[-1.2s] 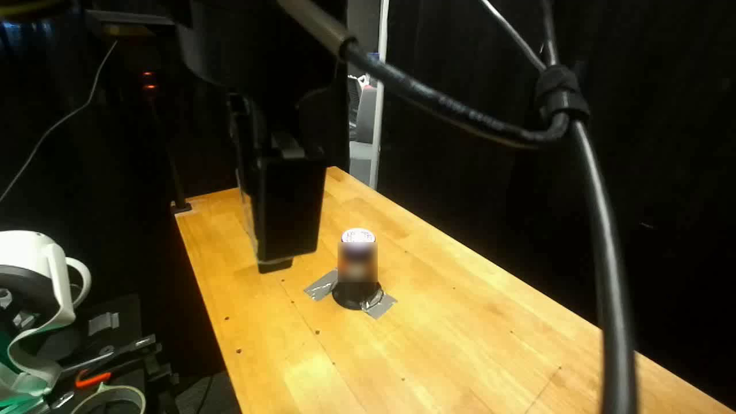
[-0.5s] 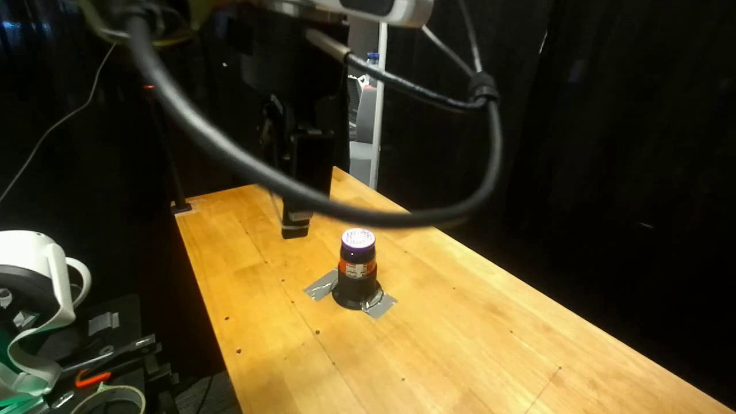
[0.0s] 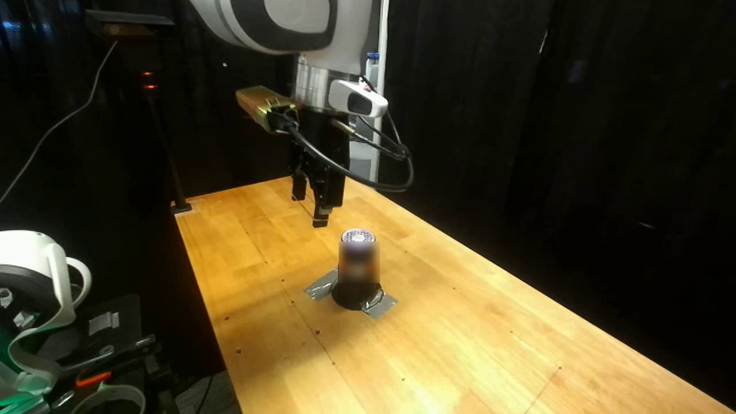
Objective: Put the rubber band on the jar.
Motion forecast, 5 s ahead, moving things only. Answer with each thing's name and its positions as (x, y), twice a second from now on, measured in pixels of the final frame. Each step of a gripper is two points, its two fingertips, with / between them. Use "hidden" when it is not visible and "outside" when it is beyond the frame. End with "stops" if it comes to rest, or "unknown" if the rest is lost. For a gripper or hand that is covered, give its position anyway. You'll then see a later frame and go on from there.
thin rubber band: (309, 209) (329, 221) (349, 233) (354, 236) (348, 241) (350, 255) (351, 257) (353, 254) stops
gripper: (320, 226)/(299, 201) (363, 241)/(340, 220) (383, 248)/(359, 230) (360, 254)/(334, 234) (358, 258)/(331, 237) (355, 272)/(336, 255) (336, 273)/(331, 268) (340, 264)/(339, 264) (337, 264)/(337, 264) (317, 212)/(316, 211) (332, 234)/(331, 234)

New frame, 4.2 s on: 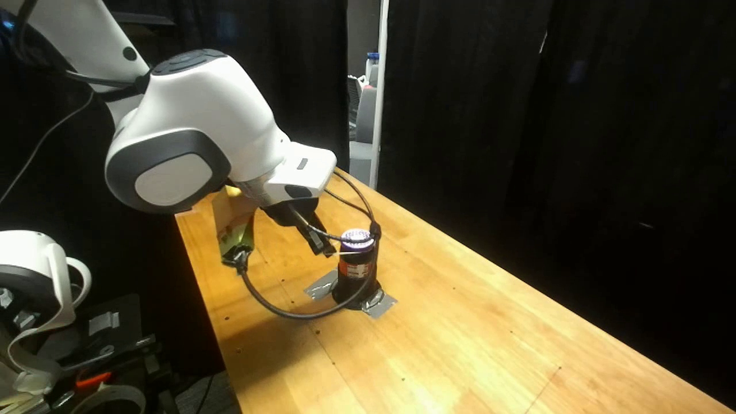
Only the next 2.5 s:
gripper: (329, 250)/(329, 250) (320, 210)/(320, 210) (336, 245)/(336, 244) (350, 242)/(350, 242) (350, 266)/(340, 253) (308, 299)/(287, 273)

